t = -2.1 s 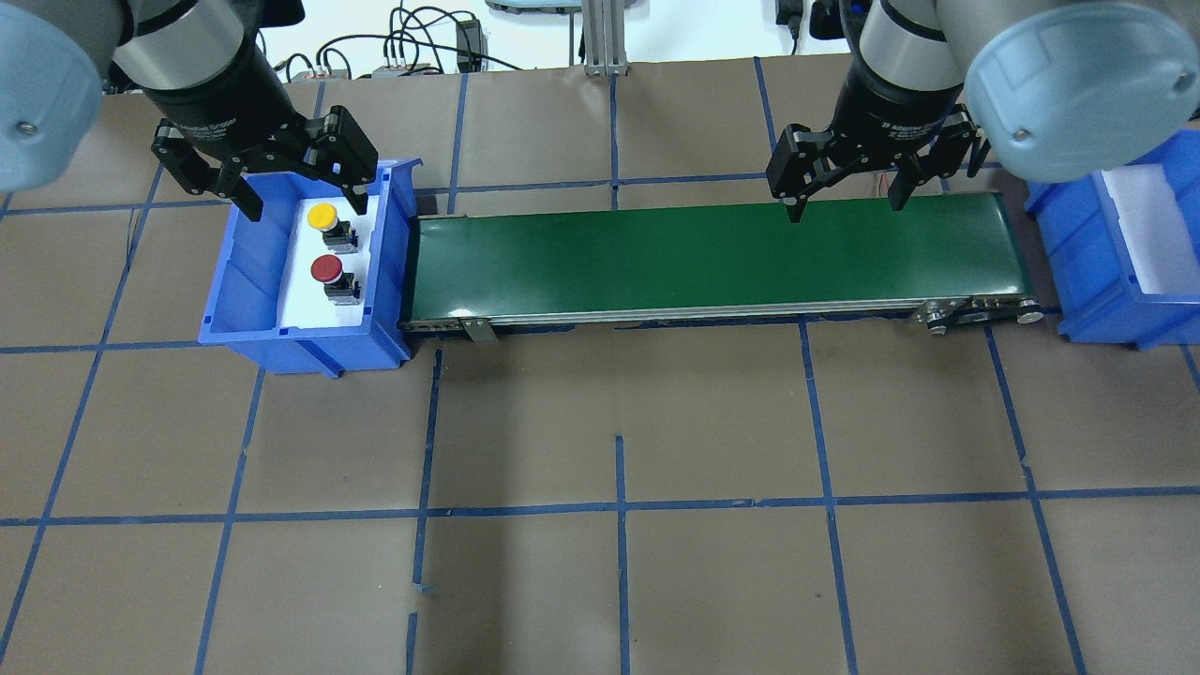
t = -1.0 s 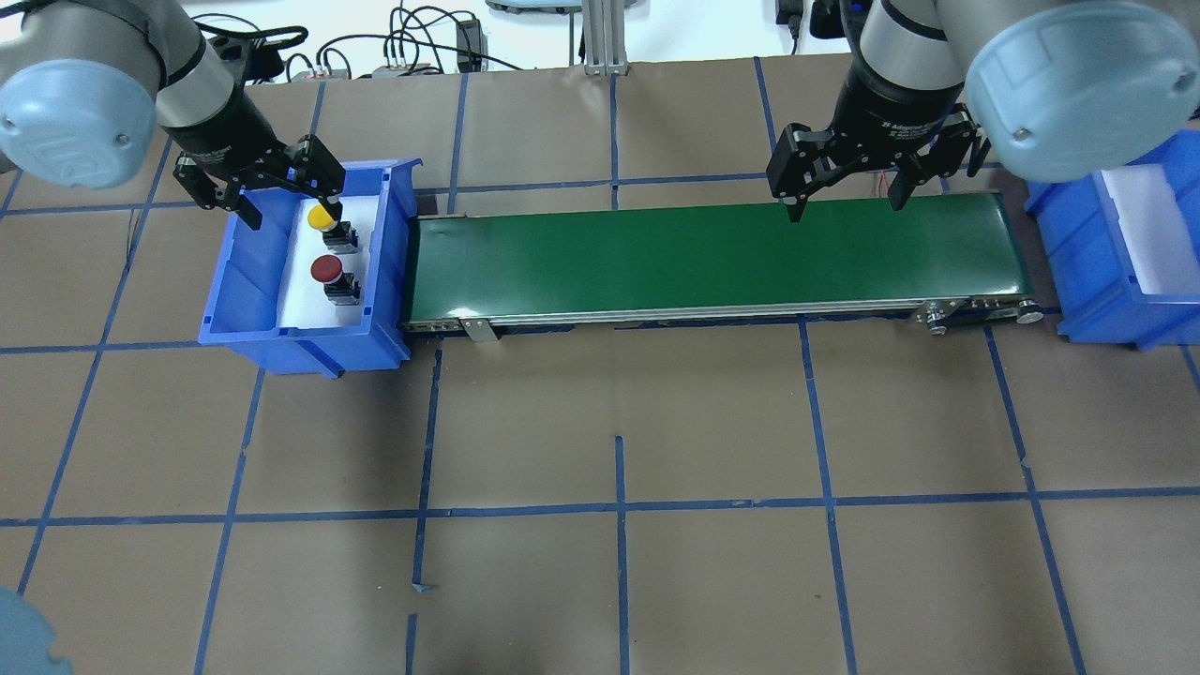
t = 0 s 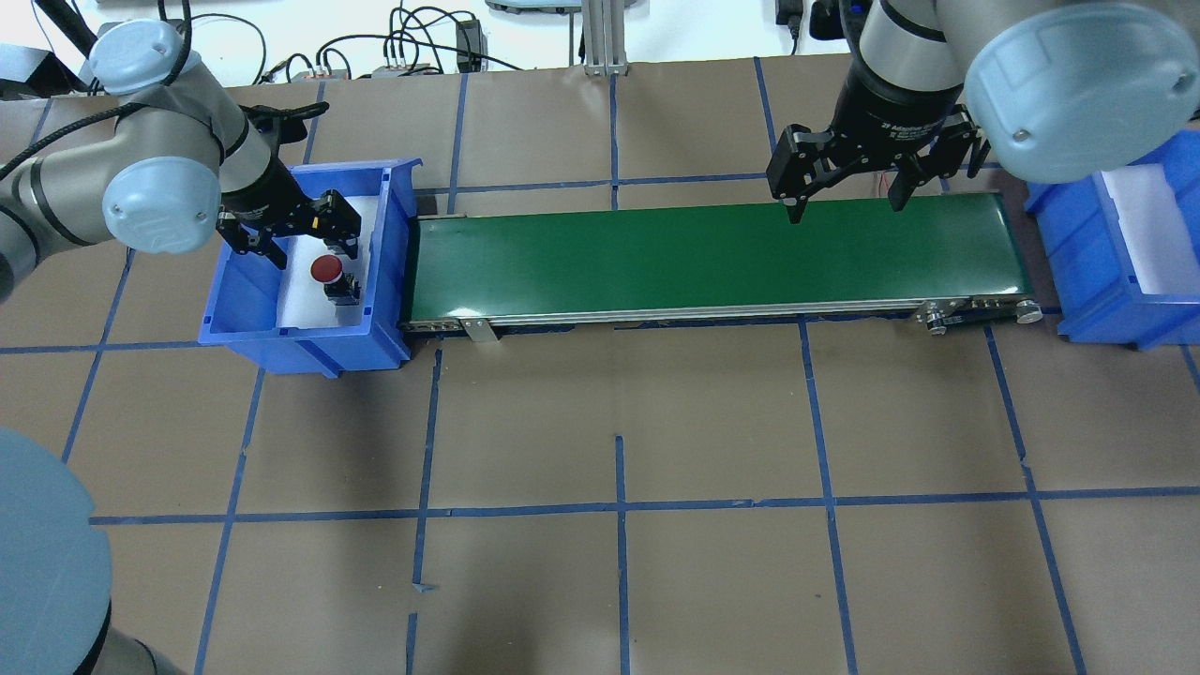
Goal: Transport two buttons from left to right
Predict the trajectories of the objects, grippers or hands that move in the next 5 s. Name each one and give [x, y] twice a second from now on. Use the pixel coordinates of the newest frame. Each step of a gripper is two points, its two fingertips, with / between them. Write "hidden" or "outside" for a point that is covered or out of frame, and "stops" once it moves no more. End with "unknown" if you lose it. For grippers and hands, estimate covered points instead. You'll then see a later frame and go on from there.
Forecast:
red push button: [336, 279] [334, 279] [321, 265] [313, 216] [391, 191] [472, 215] [482, 230] [496, 239] [509, 239] [519, 238] [528, 238]
robot's left gripper: [284, 260]/[349, 251] [289, 278]/[350, 269] [309, 274]/[335, 270] [287, 217]/[316, 213] [386, 193]/[416, 189] [456, 219]/[484, 217] [462, 235]/[490, 232] [438, 229]/[502, 221] [347, 161]/[421, 151] [252, 182]/[320, 168] [279, 219]/[341, 205]

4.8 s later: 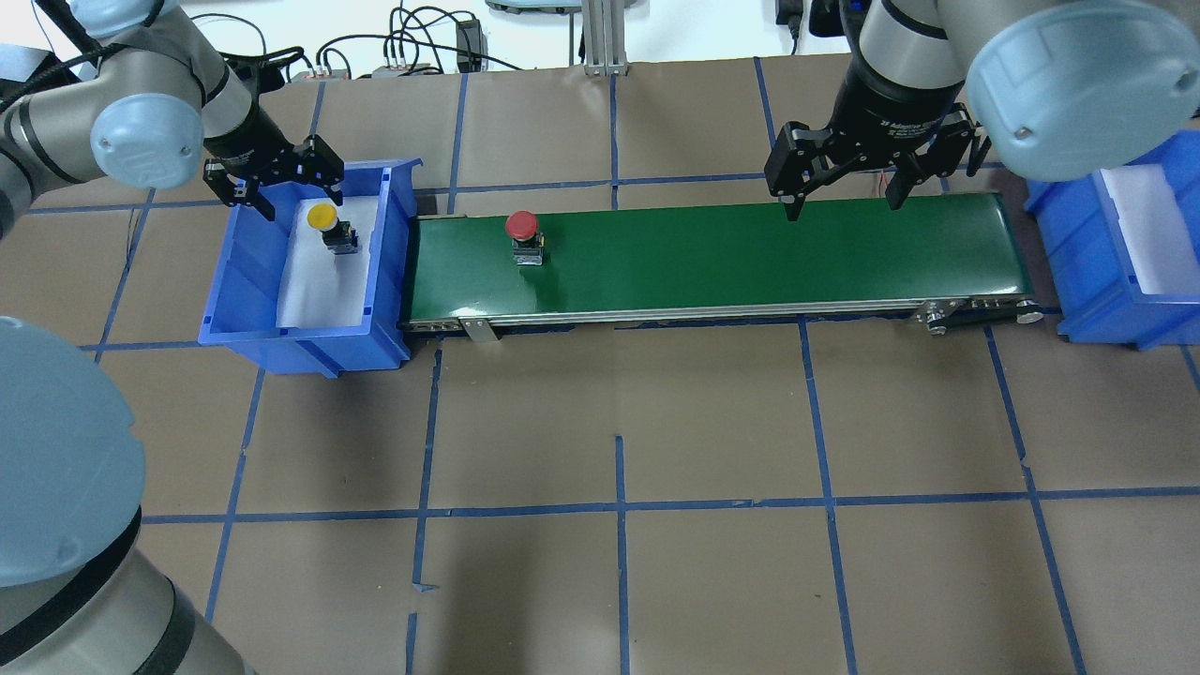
red push button: [525, 238] [534, 238] [544, 236] [553, 236] [565, 236] [574, 235] [583, 234] [594, 234] [604, 234] [613, 234] [625, 234]
yellow push button: [332, 227] [332, 226] [330, 219] [331, 178] [408, 167] [452, 204] [477, 228] [484, 238] [495, 242] [504, 242] [514, 240]
robot's left gripper: [272, 211]/[335, 197] [299, 227]/[347, 216] [318, 220]/[341, 215] [311, 169]/[336, 165] [394, 169]/[421, 165] [451, 212]/[476, 211] [460, 233]/[486, 231] [429, 224]/[487, 222] [378, 158]/[457, 158] [229, 134]/[329, 130] [238, 221]/[340, 218]

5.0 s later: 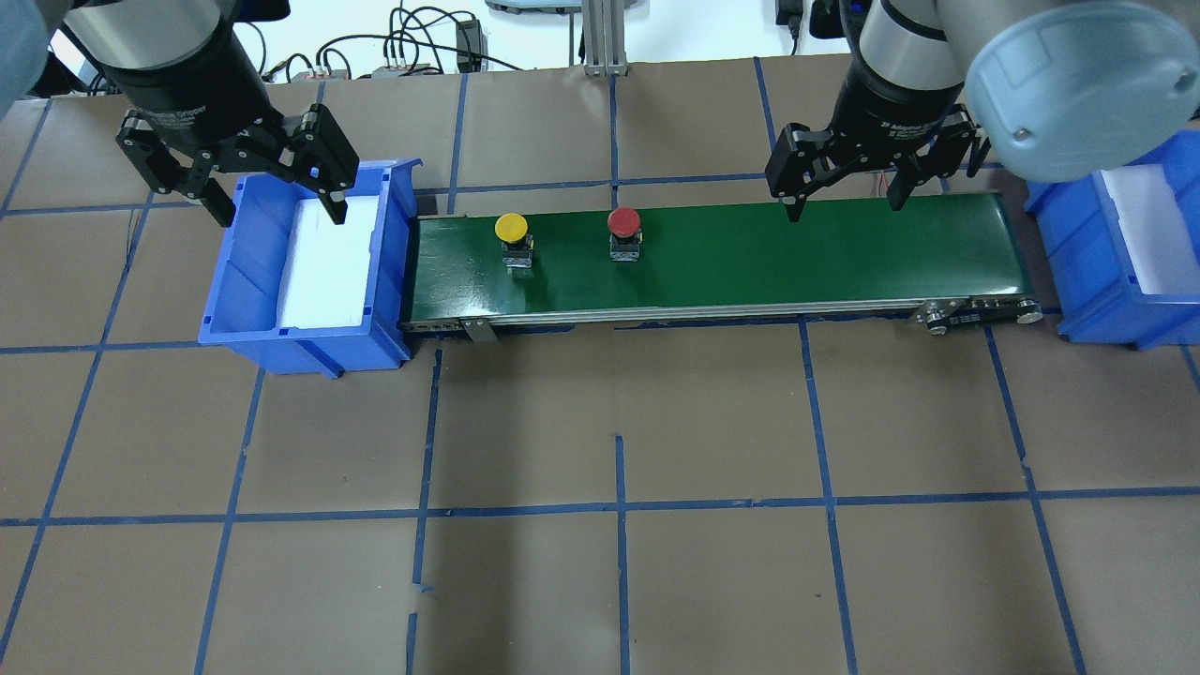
red push button: [624, 234] [634, 234] [644, 233] [655, 232] [666, 232] [677, 232] [688, 231] [699, 231] [711, 231] [722, 231] [733, 231]
yellow push button: [514, 240] [524, 240] [535, 240] [546, 239] [556, 238] [567, 238] [578, 238] [589, 236] [600, 236] [612, 236] [621, 236]
robot's left gripper: [236, 219]/[339, 216] [259, 229]/[361, 227] [243, 205]/[343, 199] [226, 204]/[326, 194] [230, 207]/[329, 197] [231, 206]/[330, 193] [228, 209]/[327, 196] stops
robot's right gripper: [795, 214]/[888, 204] [795, 214]/[888, 204] [795, 214]/[889, 204] [795, 214]/[889, 204] [796, 213]/[890, 203] [799, 209]/[894, 197] [821, 206]/[911, 184] [932, 197]/[1006, 157] [985, 200]/[1003, 136] [977, 206]/[960, 145] [959, 241]/[938, 184]

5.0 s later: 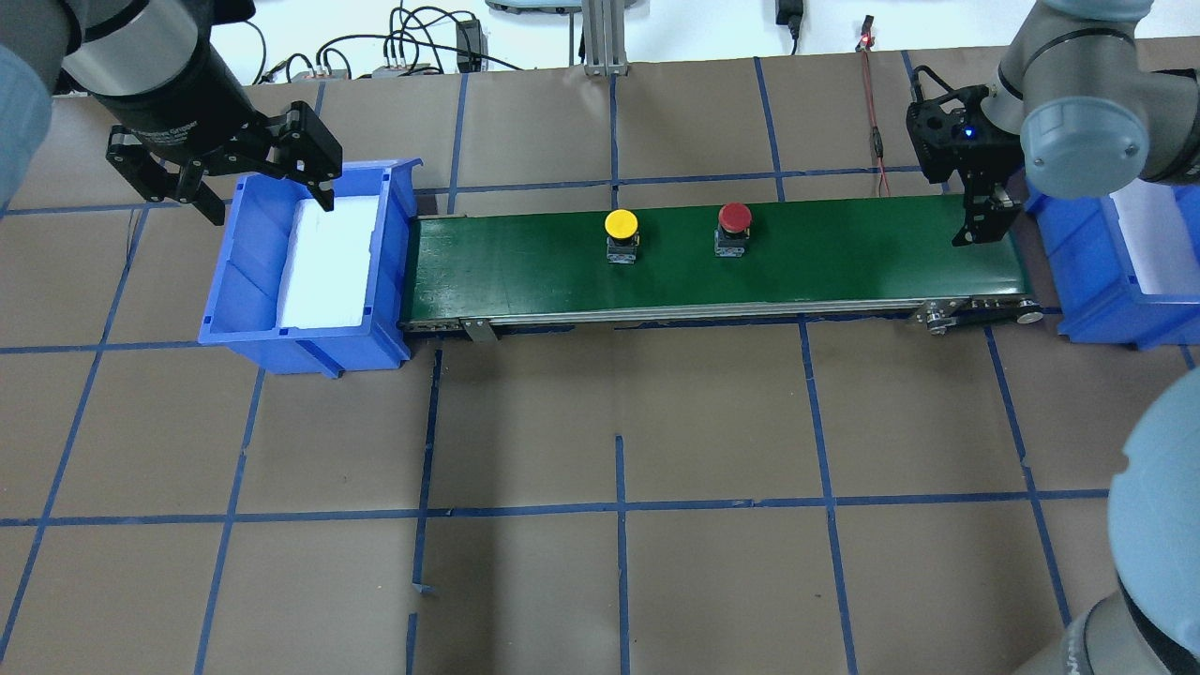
red push button: [733, 231] [743, 229] [754, 229] [764, 229] [775, 229] [786, 227] [796, 227] [805, 227] [816, 225] [827, 225] [837, 225]
yellow push button: [621, 236] [632, 235] [644, 234] [653, 234] [664, 234] [674, 233] [684, 232] [694, 232] [704, 232] [715, 231] [724, 231]
robot's right gripper: [959, 240]/[938, 183] [952, 247]/[936, 190] [947, 244]/[933, 188] [946, 244]/[933, 188] [946, 244]/[933, 187] [942, 241]/[927, 182] [940, 239]/[926, 179] [939, 245]/[925, 185] [938, 244]/[924, 183] [927, 249]/[915, 189] [914, 257]/[904, 197]

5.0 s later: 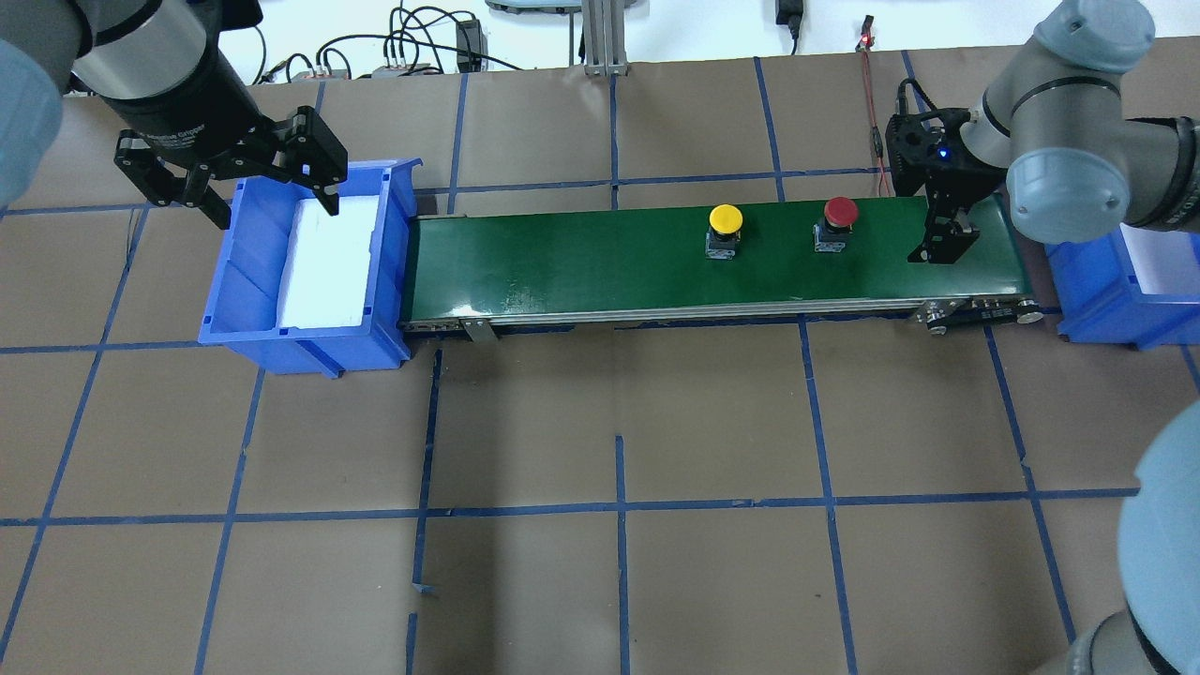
red push button: [836, 225] [847, 225] [857, 223] [868, 223] [879, 223] [888, 223] [897, 221] [906, 221] [940, 190] [1070, 134] [1170, 141]
yellow push button: [724, 231] [735, 231] [744, 231] [755, 230] [766, 229] [776, 229] [785, 228] [796, 227] [806, 227] [815, 226] [827, 225]
robot's right gripper: [914, 257]/[904, 196] [909, 259]/[900, 199] [907, 260]/[897, 200] [905, 260]/[896, 199] [905, 260]/[895, 199] [905, 260]/[895, 200] [905, 261]/[895, 200] [904, 254]/[896, 207] [925, 217]/[921, 194] [1068, 143]/[1066, 117] [1162, 162]/[1157, 137]

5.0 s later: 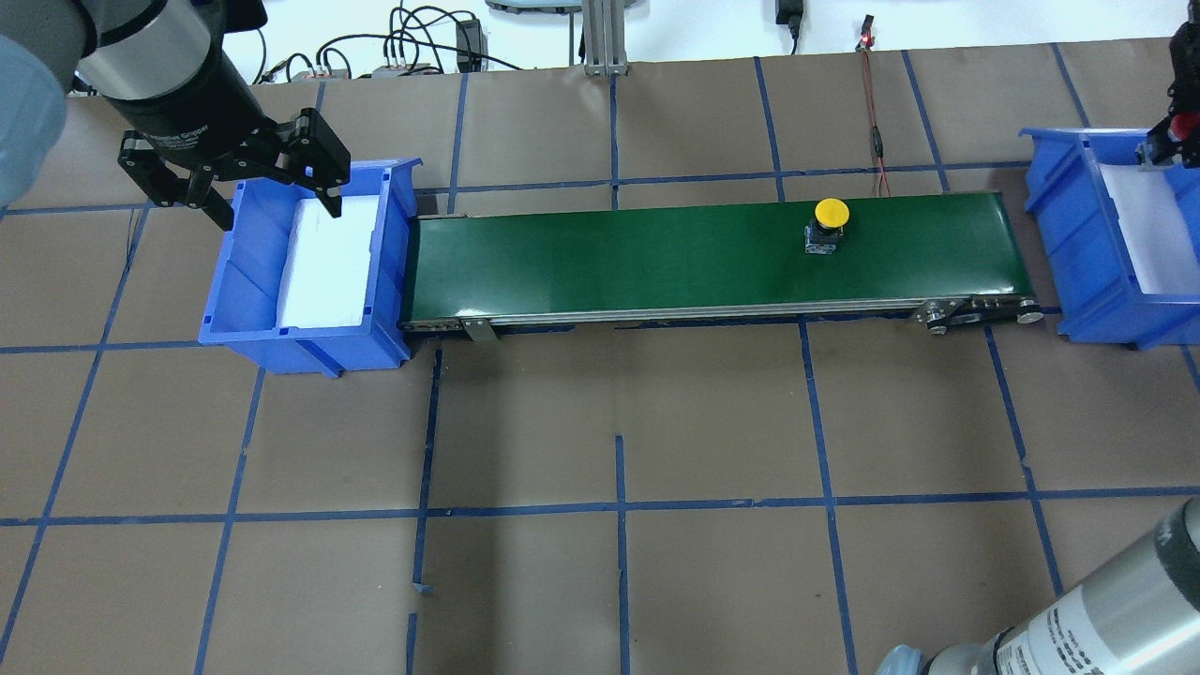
red push button: [1170, 139] [1169, 196] [1172, 216] stops
yellow push button: [827, 225] [838, 225] [848, 225] [857, 223] [867, 223] [878, 223] [888, 223] [898, 221] [909, 221] [920, 221] [926, 219]
robot's right gripper: [1162, 159]/[1157, 135] [1164, 217]/[1157, 195] [1169, 233]/[1161, 206] [1190, 213]/[1171, 150] [1093, 177]/[1071, 114] [1014, 217]/[997, 155] [973, 238]/[957, 177] [953, 249]/[936, 189] [945, 254]/[931, 195] stops

